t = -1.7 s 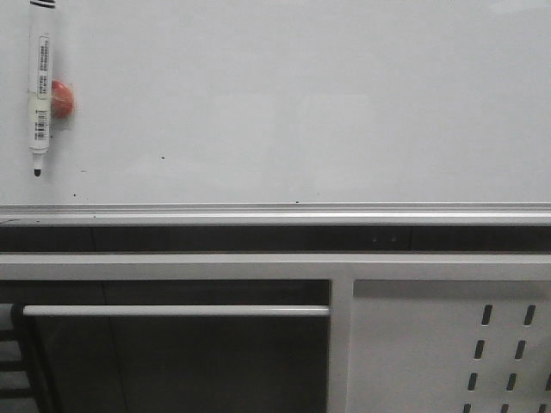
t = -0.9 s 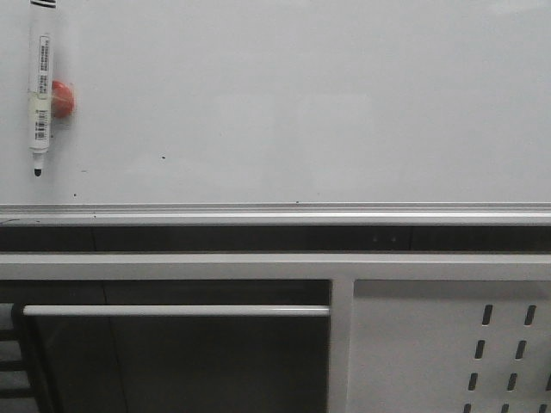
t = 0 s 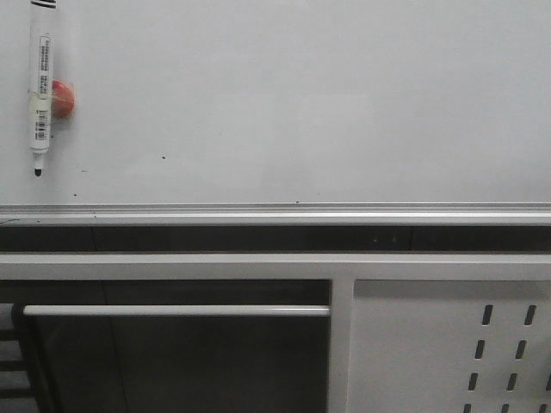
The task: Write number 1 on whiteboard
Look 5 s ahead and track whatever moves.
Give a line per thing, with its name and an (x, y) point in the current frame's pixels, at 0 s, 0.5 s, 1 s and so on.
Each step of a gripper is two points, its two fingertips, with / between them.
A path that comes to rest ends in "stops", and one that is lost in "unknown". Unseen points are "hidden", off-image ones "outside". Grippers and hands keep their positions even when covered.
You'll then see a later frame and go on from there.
white marker with red magnet: (43, 83) (43, 83) (43, 83) (43, 83) (43, 83) (43, 83) (43, 83) (43, 83) (43, 83) (43, 83) (55, 84)
left gripper: outside outside outside outside outside outside (14, 129)/(0, 122) (35, 127)/(12, 119) (48, 127)/(25, 120) (58, 129)/(37, 123) (69, 129)/(49, 122)

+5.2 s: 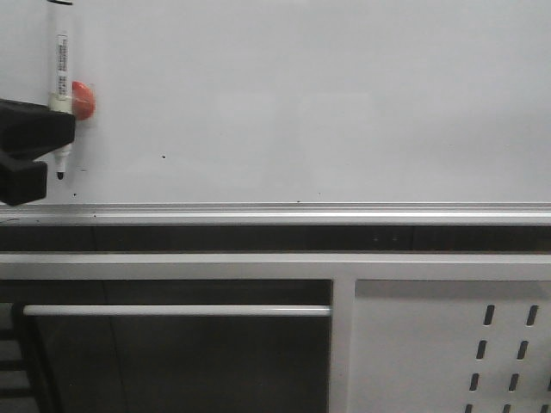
white marker with red magnet: (64, 84) (102, 110) (124, 123) (172, 127) (165, 132) (172, 140) (191, 137) (196, 114) (195, 114) (191, 109) (201, 96)
left gripper: (73, 128)/(53, 121) (98, 163)/(81, 143) (100, 168)/(90, 141) (137, 173)/(131, 140) (128, 177)/(122, 142) (133, 182)/(129, 148) (150, 178)/(147, 143) (158, 158)/(152, 123) (158, 161)/(152, 122) (161, 175)/(151, 116) (103, 203)/(106, 95)
right gripper: outside outside outside outside (277, 100)/(291, 110) (241, 73)/(294, 101) (180, 80)/(260, 116) (173, 103)/(253, 136) (192, 97)/(248, 118) (190, 92)/(232, 111) (202, 81)/(233, 96)

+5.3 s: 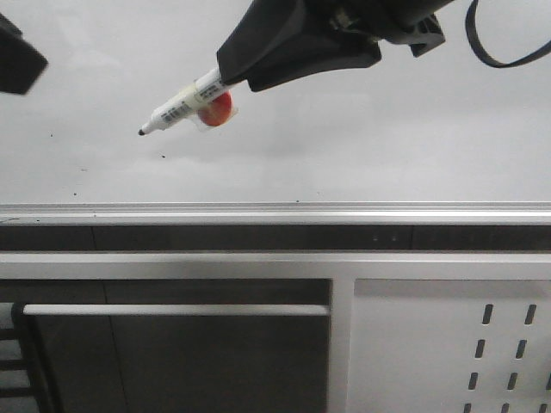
white marker with red magnet: (221, 80) (243, 65) (340, 13) (351, 28) (363, 8) hidden hidden (386, 51) (394, 100) (392, 89) (378, 80)
right gripper: (221, 69)/(251, 79) (239, 64)/(267, 67) (334, 22)/(357, 17) (344, 44)/(367, 25) (357, 25)/(377, 5) (366, 7)/(385, 0) (371, 15)/(390, 7) (377, 68)/(394, 49) (384, 119)/(396, 99) (381, 108)/(393, 88) (367, 102)/(378, 81)

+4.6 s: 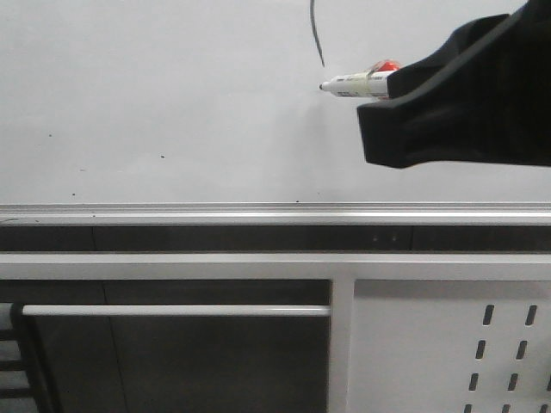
white marker with red magnet: (392, 84) (375, 79) (279, 35) (198, 0) (186, 4) (219, 27) (229, 54) (214, 56) (198, 57) (216, 52) (215, 48)
left gripper: outside outside outside outside outside (96, 197)/(103, 68) (132, 166)/(131, 40) (152, 149)/(147, 33) (172, 132)/(163, 26) (171, 120)/(164, 35) (173, 109)/(167, 55)
right gripper: (381, 103)/(393, 83) (363, 102)/(375, 81) (279, 45)/(305, 36) (207, 0)/(245, 0) (193, 3)/(233, 4) (208, 24)/(257, 28) (217, 52)/(264, 56) (198, 53)/(249, 57) (179, 53)/(234, 59) (199, 50)/(252, 56) (200, 43)/(253, 50)

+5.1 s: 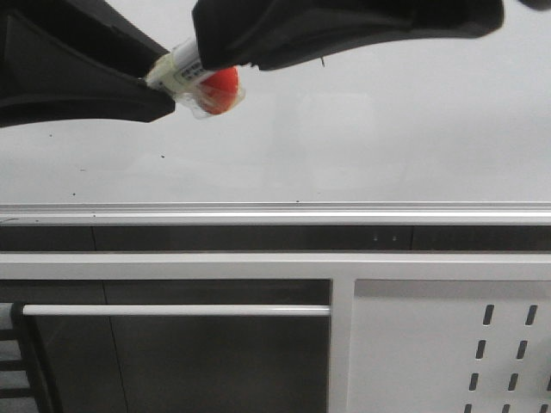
white marker with red magnet: (215, 47) (205, 40) (134, 15) (64, 0) (87, 4) (113, 16) (108, 41) (102, 65) (105, 48) (109, 27) (100, 12)
left gripper: (173, 107)/(168, 60) (164, 97)/(158, 52) (122, 54)/(112, 29) (74, 10)/(58, 5) (98, 36)/(77, 34) (124, 72)/(100, 70) (120, 96)/(98, 93) (117, 120)/(95, 116) (117, 102)/(96, 98) (121, 81)/(99, 79) (111, 67)/(90, 65)
right gripper: (201, 41)/(253, 49) (174, 30)/(367, 33) outside outside outside outside outside outside outside outside outside

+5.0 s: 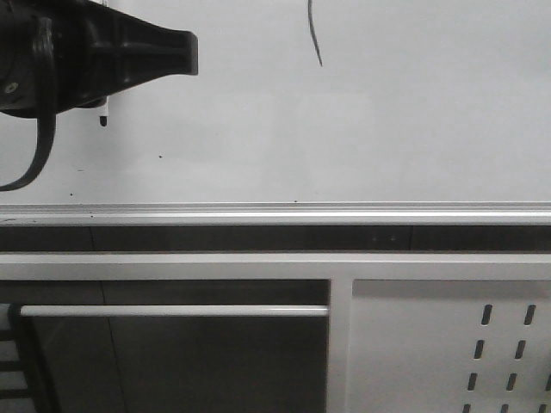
white marker with red magnet: (100, 12) (108, 24) (124, 5) (165, 23) (171, 38) (166, 51) (161, 63) stops
left gripper: (111, 67)/(90, 65) (130, 77)/(108, 81) (145, 56)/(124, 62) (187, 71)/(163, 75) (192, 85)/(168, 89) (186, 96)/(162, 101) (179, 108)/(157, 114) (178, 110)/(156, 116) (184, 105)/(143, 116) (196, 100)/(129, 119) outside

